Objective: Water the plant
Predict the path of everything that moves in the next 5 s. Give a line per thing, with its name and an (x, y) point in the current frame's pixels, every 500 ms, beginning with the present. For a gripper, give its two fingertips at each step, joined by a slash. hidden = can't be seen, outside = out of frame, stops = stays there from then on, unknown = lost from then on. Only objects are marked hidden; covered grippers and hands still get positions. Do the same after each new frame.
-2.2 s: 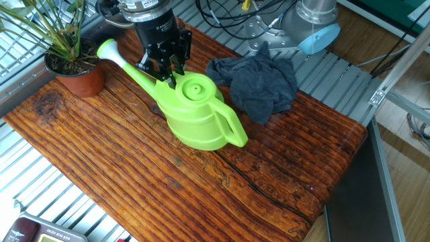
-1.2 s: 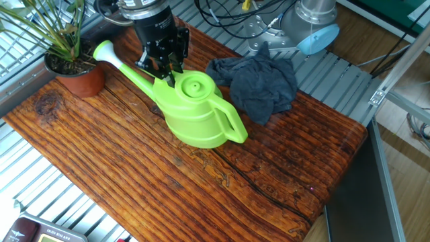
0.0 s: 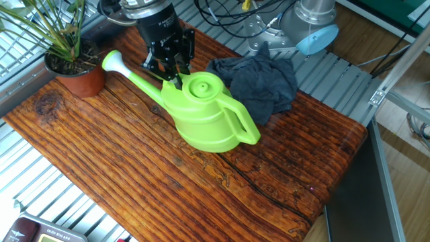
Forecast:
green watering can: (199, 108) (196, 105) (189, 100) (178, 95) (162, 97) (153, 101) (154, 95) (157, 86) (162, 80) (173, 87) (187, 96)
gripper: (186, 81)/(185, 82) (185, 80)/(185, 81) (180, 76)/(179, 76) (170, 73)/(170, 73) (155, 74)/(155, 74) (146, 79)/(146, 79) (149, 74)/(149, 74) (151, 65)/(151, 65) (154, 55)/(154, 55) (164, 56)/(164, 56) (177, 68)/(177, 68)

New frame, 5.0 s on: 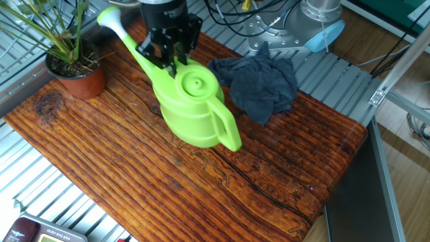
green watering can: (187, 96) (193, 101) (192, 99) (193, 99) (192, 94) (195, 89) (197, 86) (197, 83) (197, 80) (197, 77) (196, 77)
gripper: (179, 70)/(179, 70) (186, 75)/(186, 76) (185, 75)/(185, 75) (186, 74)/(186, 74) (183, 65)/(183, 66) (184, 60)/(184, 60) (185, 57)/(185, 57) (184, 53)/(184, 53) (184, 50)/(183, 50) (183, 47)/(183, 48) (182, 46)/(181, 47)

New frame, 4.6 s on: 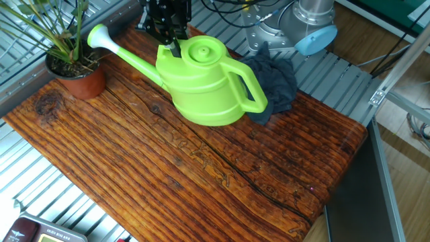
green watering can: (197, 77) (195, 76) (192, 76) (187, 76) (182, 76) (180, 73) (182, 71) (185, 68) (187, 66) stops
gripper: (183, 47)/(183, 48) (182, 46)/(181, 47) (180, 46)/(179, 46) (176, 46)/(175, 47) (171, 48)/(171, 48) (165, 43)/(165, 43) (169, 41)/(168, 42) (170, 38)/(169, 38) (171, 35)/(171, 35) (173, 33)/(172, 34) (174, 33)/(174, 33)

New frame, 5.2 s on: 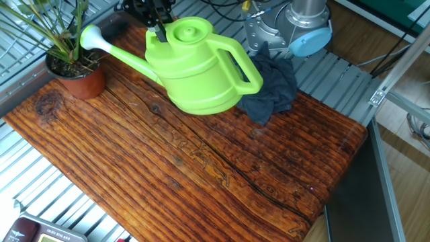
green watering can: (188, 64) (189, 63) (188, 61) (189, 60) (189, 59) (190, 58) (190, 57) (185, 54) (181, 52) (178, 52) (175, 53)
gripper: (175, 31)/(175, 32) (175, 29)/(174, 30) (173, 28)/(173, 28) (174, 26)/(174, 27) (174, 25)/(174, 26) (175, 24)/(175, 24) (174, 22)/(174, 23) (168, 21)/(168, 21) (166, 20)/(166, 20) (164, 20)/(164, 20) (159, 22)/(159, 23)

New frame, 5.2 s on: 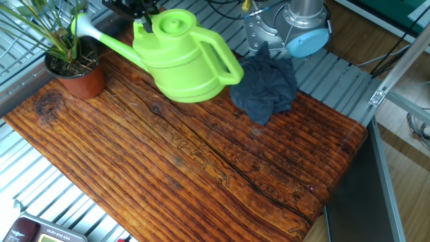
green watering can: (173, 53) (171, 57) (169, 63) (164, 70) (161, 78) (160, 87) (163, 98) (165, 108) (165, 117) (162, 125) (160, 125)
gripper: (157, 24)/(156, 24) (154, 28)/(153, 29) (156, 33)/(156, 33) (150, 43)/(150, 43) (150, 54)/(149, 55) (151, 63)/(150, 63) (156, 73)/(155, 73) (159, 84)/(158, 84) (159, 96)/(159, 97) (157, 103)/(156, 103) (166, 102)/(143, 110)

